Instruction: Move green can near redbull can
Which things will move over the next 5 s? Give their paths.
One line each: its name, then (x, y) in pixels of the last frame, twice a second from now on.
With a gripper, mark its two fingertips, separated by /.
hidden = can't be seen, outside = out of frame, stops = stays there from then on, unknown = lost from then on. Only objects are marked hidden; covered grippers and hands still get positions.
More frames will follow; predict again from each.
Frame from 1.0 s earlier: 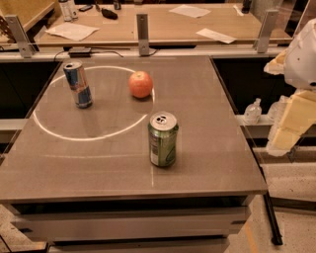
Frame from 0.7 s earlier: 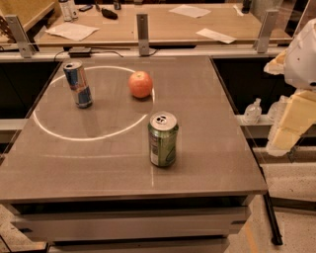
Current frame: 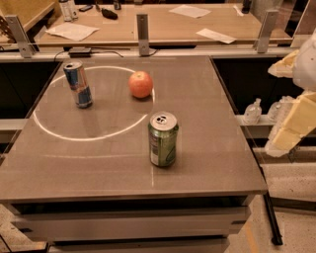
robot gripper: (271, 152)/(270, 71) (272, 158)/(282, 83) (258, 161)/(274, 92) (237, 166)/(254, 97) (215, 170)/(234, 101) (202, 181)/(220, 108) (186, 189)/(203, 116) (174, 189)/(194, 123) (164, 184)/(188, 124) (154, 171)/(173, 121) (148, 159)/(163, 120)

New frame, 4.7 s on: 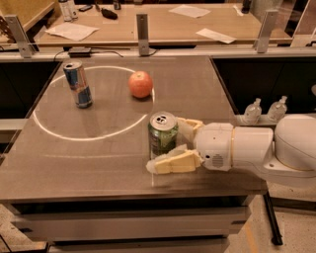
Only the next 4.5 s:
green soda can: (163, 139) (159, 135) (156, 131) (142, 124) (115, 116) (112, 114) (112, 108) (111, 101) (109, 94) (104, 94)
robot gripper: (150, 167)/(168, 120) (146, 155)/(161, 120) (143, 142)/(154, 120) (127, 133)/(139, 114) (100, 126)/(113, 106) (98, 123)/(110, 104) (98, 116)/(110, 99) (98, 108)/(110, 93) (96, 102)/(108, 87) (91, 101)/(103, 86)

